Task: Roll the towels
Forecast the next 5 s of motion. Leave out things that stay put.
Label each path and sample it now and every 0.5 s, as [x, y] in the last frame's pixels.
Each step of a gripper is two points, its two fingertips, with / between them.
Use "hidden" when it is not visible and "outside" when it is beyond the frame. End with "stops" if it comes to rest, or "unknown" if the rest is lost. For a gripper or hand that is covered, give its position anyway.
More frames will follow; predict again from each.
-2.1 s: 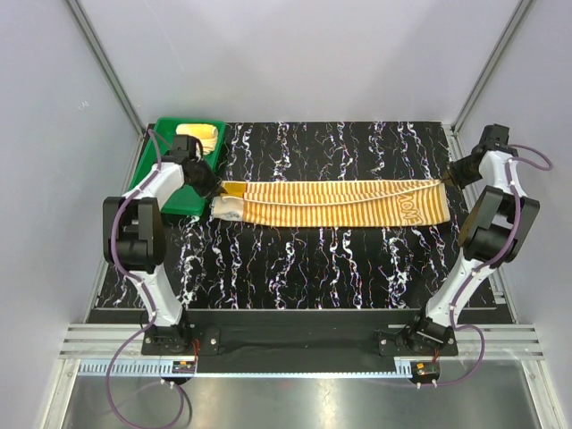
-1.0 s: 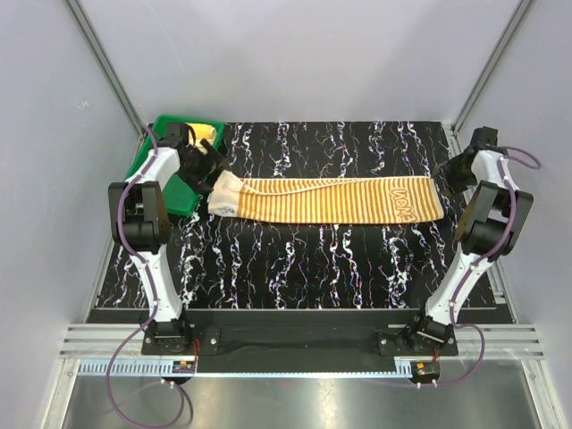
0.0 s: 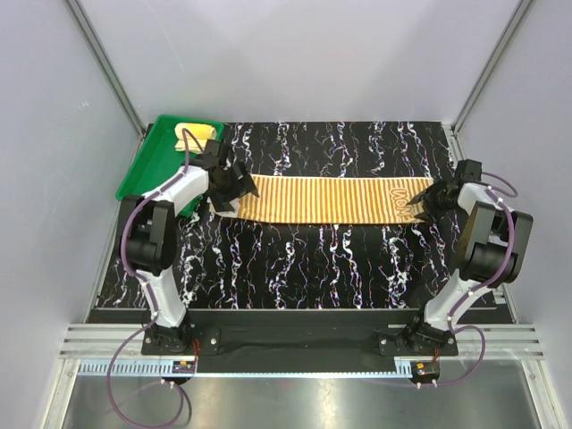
orange striped towel: [325, 199] [325, 199] [325, 199] [317, 204] [318, 207] [322, 208] [329, 212] [332, 213] [338, 210] [338, 214] [340, 214]
robot's left gripper: [234, 209]/[257, 195] [240, 201]/[263, 188] [240, 186]/[264, 175] [214, 221]/[239, 210] [211, 229]/[237, 218] [196, 223]/[221, 212] [203, 214]/[230, 205] [226, 230]/[252, 220] [237, 205]/[262, 195] [221, 221]/[246, 211] [211, 209]/[239, 202]
robot's right gripper: [409, 204]/[415, 215] [405, 205]/[412, 215] [402, 207]/[409, 218] [402, 208]/[408, 218] [402, 209]/[409, 220] [413, 211]/[417, 222] [419, 218]/[425, 232] [378, 187]/[386, 194] [367, 213]/[377, 221] [376, 212]/[390, 221] [426, 225]/[439, 246]

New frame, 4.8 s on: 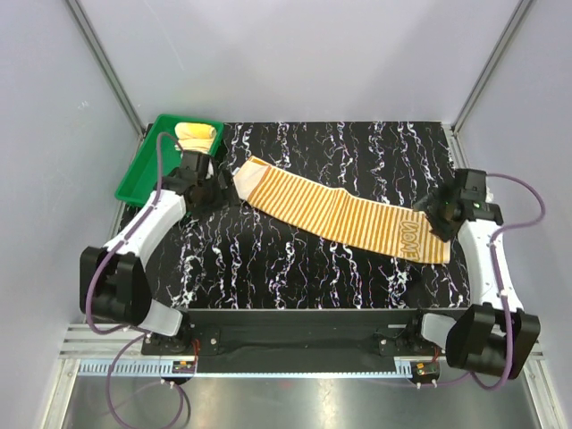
orange striped towel: [340, 214] [340, 214] [340, 214] [342, 214] [349, 215] [357, 215] [354, 213] [335, 203] [312, 202] [297, 204] [293, 205]
robot's left gripper: [213, 214]/[240, 204] [213, 229]/[241, 224] [216, 229]/[243, 224] [216, 229]/[243, 224] [216, 231]/[244, 227] [222, 231]/[249, 225] [267, 219]/[294, 217] [227, 214]/[256, 210] [203, 239]/[232, 234] [202, 236]/[231, 231] [208, 236]/[235, 226]
robot's right gripper: [415, 210]/[431, 230] [444, 244]/[452, 267] [440, 255]/[445, 273] [447, 259]/[447, 261] [478, 246]/[478, 246] [482, 220]/[482, 220] [429, 187]/[429, 187] [356, 154]/[356, 154] [285, 165]/[285, 165] [252, 187]/[252, 187] [272, 230]/[293, 226]

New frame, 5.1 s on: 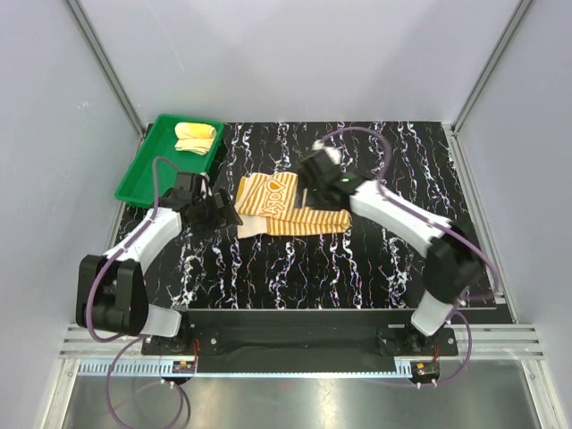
orange striped towel: [293, 205] [293, 205] [293, 205] [293, 205] [293, 205] [294, 205] [296, 210] [300, 216] [299, 221] [303, 227] [305, 227]
robot's left gripper: [216, 234]/[241, 222] [225, 212]/[248, 199] [226, 214]/[248, 202] [232, 212]/[244, 206] [241, 204]/[242, 203] [243, 194]/[243, 194] [245, 187]/[245, 187] [229, 240]/[250, 233] [235, 237]/[261, 229] [233, 225]/[260, 219] [251, 201]/[281, 202]
robot's right gripper: [298, 205]/[321, 207] [326, 213]/[348, 217] [339, 211]/[359, 216] [341, 221]/[348, 222] [344, 222]/[345, 222] [347, 218]/[348, 218] [352, 213]/[352, 213] [356, 229]/[357, 229] [346, 244]/[346, 244] [347, 258]/[370, 266] [353, 248]/[369, 259]

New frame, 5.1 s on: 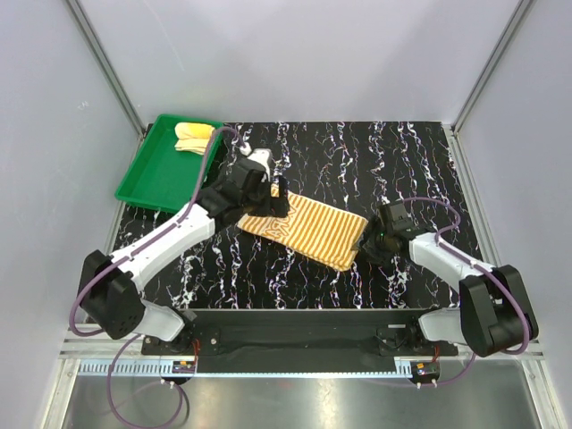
orange striped towel: [305, 227] [306, 227] [308, 228] [308, 227] [308, 227] [310, 229] [312, 233] [313, 236] [309, 233] [304, 236] [302, 237]
robot's left gripper: [259, 204]/[288, 207] [313, 226]/[337, 237] [341, 239]/[363, 252] [337, 254]/[361, 274] [343, 260]/[361, 279] [348, 271]/[348, 271] [350, 273]/[350, 273] [343, 275]/[344, 275] [333, 264]/[333, 264] [326, 271]/[326, 271] [320, 274]/[320, 274]
robot's right gripper: [353, 248]/[368, 259] [356, 251]/[357, 252] [360, 249]/[376, 261] [381, 237]/[401, 252] [382, 240]/[403, 255] [383, 241]/[404, 255] [384, 224]/[403, 239] [371, 218]/[388, 233] [358, 227]/[371, 242] [350, 243]/[362, 257] [337, 255]/[350, 267]

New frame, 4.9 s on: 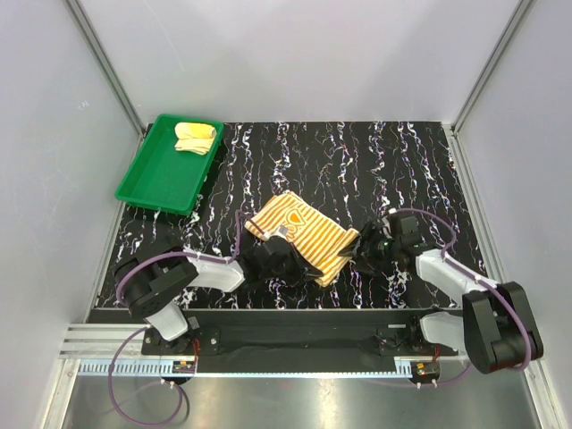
orange striped towel: [302, 237] [301, 237] [300, 236] [301, 236] [301, 238] [301, 239] [302, 239] [304, 239] [308, 241] [310, 243] [312, 247]
robot's left gripper: [321, 274]/[321, 274] [319, 273]/[319, 273] [316, 274]/[319, 271] [305, 266]/[334, 271] [319, 273]/[342, 296] [324, 276]/[337, 291] [325, 277]/[327, 279] [327, 280]/[329, 283] [326, 281]/[329, 283] [324, 276]/[327, 276] [325, 276]/[328, 276]
robot's right gripper: [340, 254]/[353, 266] [332, 252]/[344, 262] [335, 255]/[338, 258] [338, 254]/[342, 256] [341, 258]/[345, 260] [341, 259]/[345, 261] [340, 259]/[345, 261] [341, 239]/[361, 246] [365, 216]/[387, 225] [348, 240]/[365, 251] [342, 249]/[355, 261]

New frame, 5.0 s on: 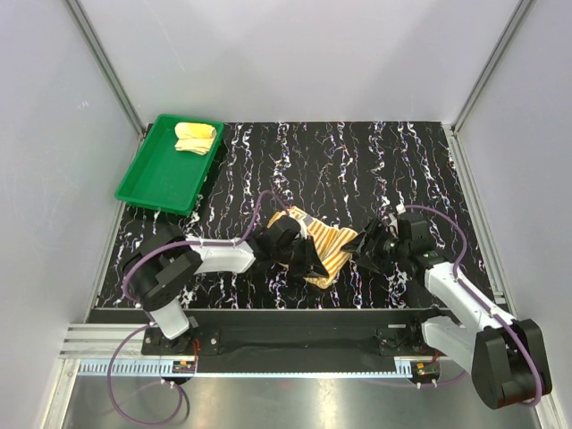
orange striped towel: [312, 247] [313, 250] [312, 251] [311, 252] [309, 253] [303, 251] [300, 252] [299, 252] [299, 255] [298, 258] [298, 262]
robot's left gripper: [325, 276]/[328, 276] [328, 279]/[330, 278] [327, 280]/[329, 279] [324, 283]/[328, 279] [306, 269]/[319, 267] [324, 271]/[345, 285] [322, 275]/[341, 292] [322, 279]/[332, 289] [325, 283]/[330, 287] [322, 290]/[327, 294] [315, 287]/[320, 289]
robot's right gripper: [342, 248]/[356, 260] [338, 250]/[350, 263] [333, 253]/[342, 262] [335, 256]/[339, 260] [338, 253]/[343, 256] [334, 258]/[340, 260] [334, 258]/[340, 260] [334, 259]/[339, 261] [329, 254]/[347, 259] [360, 211]/[382, 222] [349, 225]/[366, 237]

